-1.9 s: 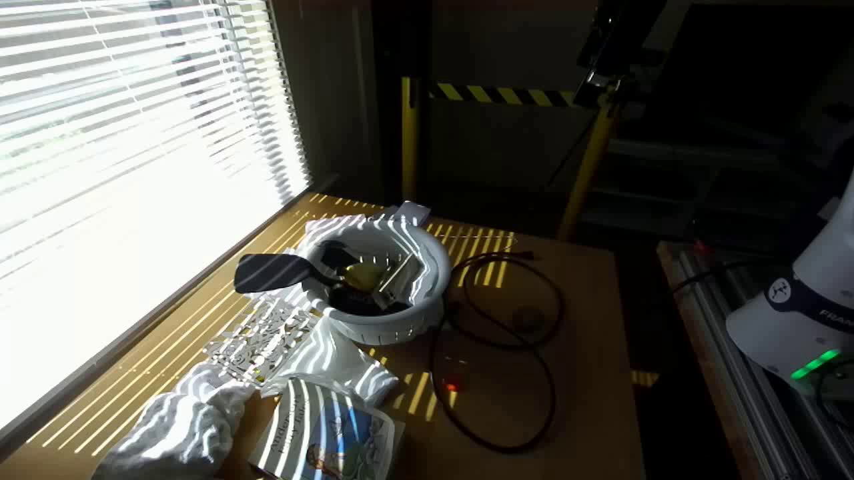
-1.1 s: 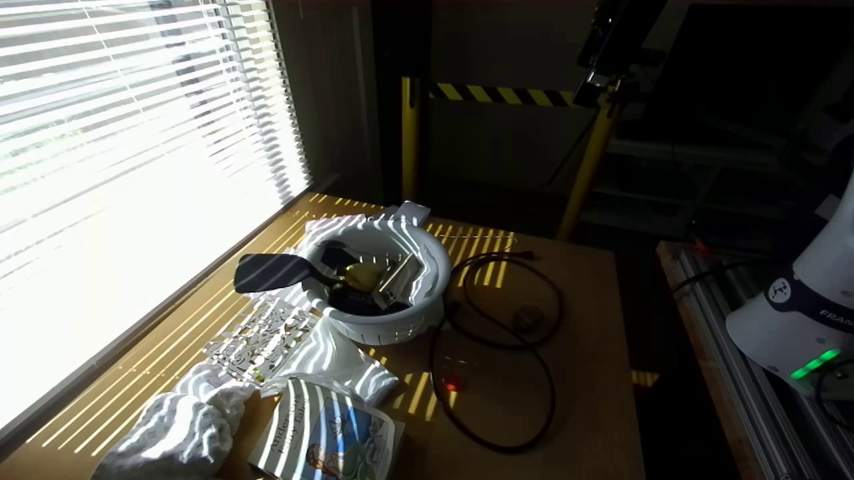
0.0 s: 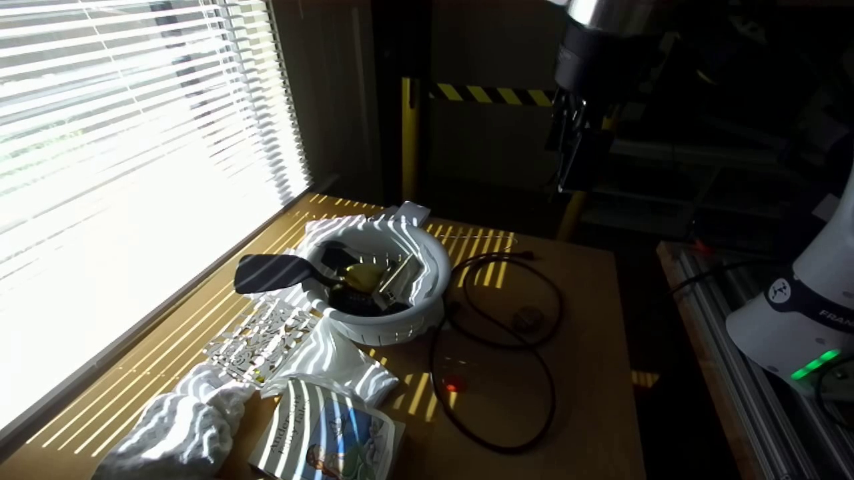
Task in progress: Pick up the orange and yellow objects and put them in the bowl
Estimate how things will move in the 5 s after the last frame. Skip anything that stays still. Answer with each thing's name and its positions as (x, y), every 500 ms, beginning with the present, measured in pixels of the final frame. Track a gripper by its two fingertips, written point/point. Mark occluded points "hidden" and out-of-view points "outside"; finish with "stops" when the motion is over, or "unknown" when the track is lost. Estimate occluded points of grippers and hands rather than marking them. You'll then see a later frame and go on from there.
gripper: (551, 146)/(554, 194) (529, 206)/(534, 256) (520, 221)/(537, 265) (516, 279)/(545, 319) (498, 296)/(520, 339) (471, 312)/(485, 352) (455, 339)/(479, 381) (452, 346)/(477, 388) (445, 348)/(471, 387) (447, 365)/(469, 397) (447, 370)/(457, 385)

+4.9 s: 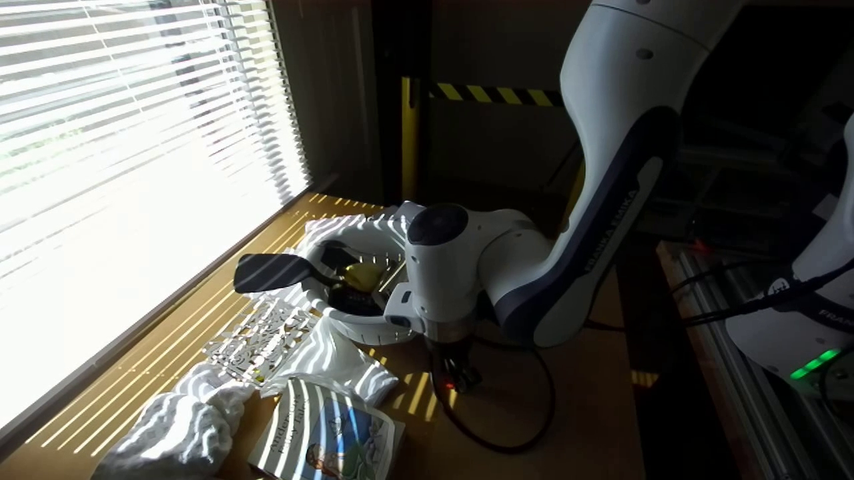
red-orange block: (452, 384) (455, 383) (471, 369) (474, 304) (474, 243) (464, 221) (467, 254) (449, 260) (431, 266) (416, 271) (416, 271)
gripper: (448, 370)/(458, 385) (455, 376)/(467, 390) (460, 357)/(476, 371) (462, 297)/(474, 315) (470, 230)/(476, 248) (466, 217)/(469, 231) (469, 246)/(474, 262) (465, 251)/(468, 266) (433, 219)/(430, 233) (427, 188)/(414, 210) (479, 187)/(460, 202)

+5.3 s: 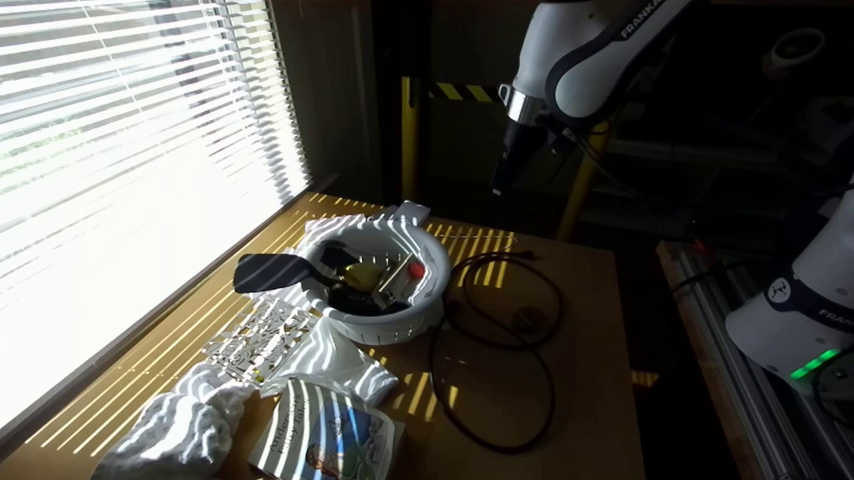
gripper: (512, 183)/(495, 201) (511, 183)/(498, 204) (487, 179)/(489, 203) (462, 188)/(474, 212) (449, 203)/(460, 227) (441, 208)/(455, 231) (434, 233)/(450, 252) (425, 237)/(437, 257) (416, 241)/(421, 263) (419, 249)/(423, 270) (422, 251)/(424, 263)

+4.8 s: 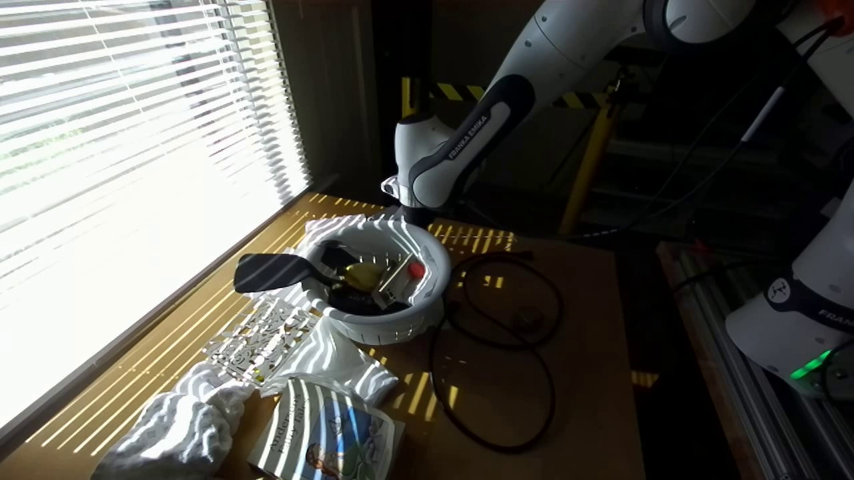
gripper: (421, 251)/(424, 266) (426, 252)/(427, 261) (414, 212)/(414, 222) (397, 200)/(402, 211) (401, 211)/(419, 226) (447, 200)/(462, 220) (440, 226)/(445, 246) (432, 237)/(433, 256) (431, 245)/(431, 264) (430, 246)/(429, 266) (437, 252)/(437, 262)

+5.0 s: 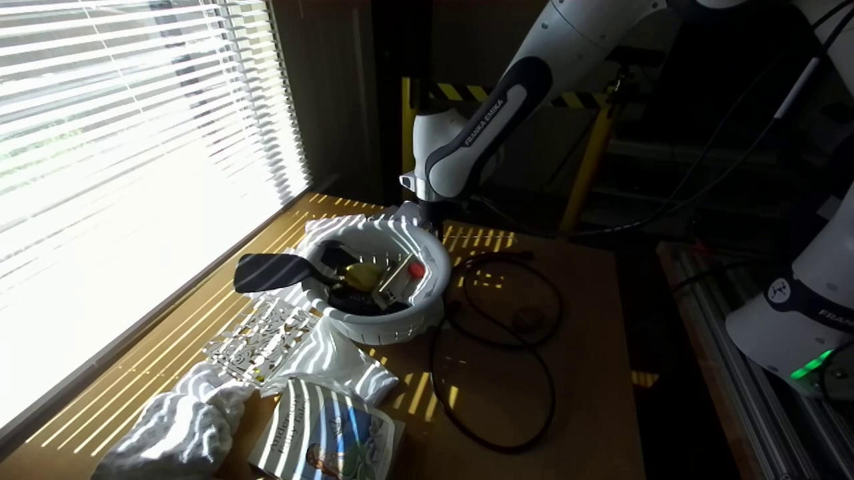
small orange object: hidden hidden hidden hidden hidden hidden hidden (418, 197) (394, 210) hidden hidden
gripper: (437, 252)/(437, 262) (450, 251)/(450, 251) (448, 237)/(448, 249) (443, 239)/(441, 261) (438, 244)/(436, 265) (437, 253)/(436, 262) (432, 241)/(431, 250) (420, 194)/(420, 203) (385, 193)/(391, 203) (412, 186)/(428, 200) (442, 201)/(448, 217)

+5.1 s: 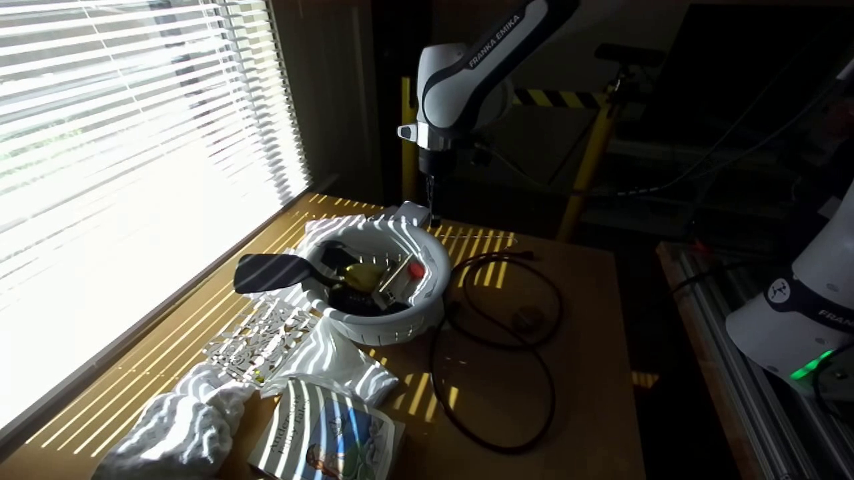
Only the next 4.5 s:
gripper: (433, 208)/(436, 226) (416, 228)/(414, 248) (410, 235)/(408, 255) (409, 237)/(407, 258) (407, 246)/(405, 267) (410, 248)/(408, 269) (407, 251)/(405, 267) (405, 255)/(404, 263) (407, 249)/(406, 258) (386, 204)/(385, 214)

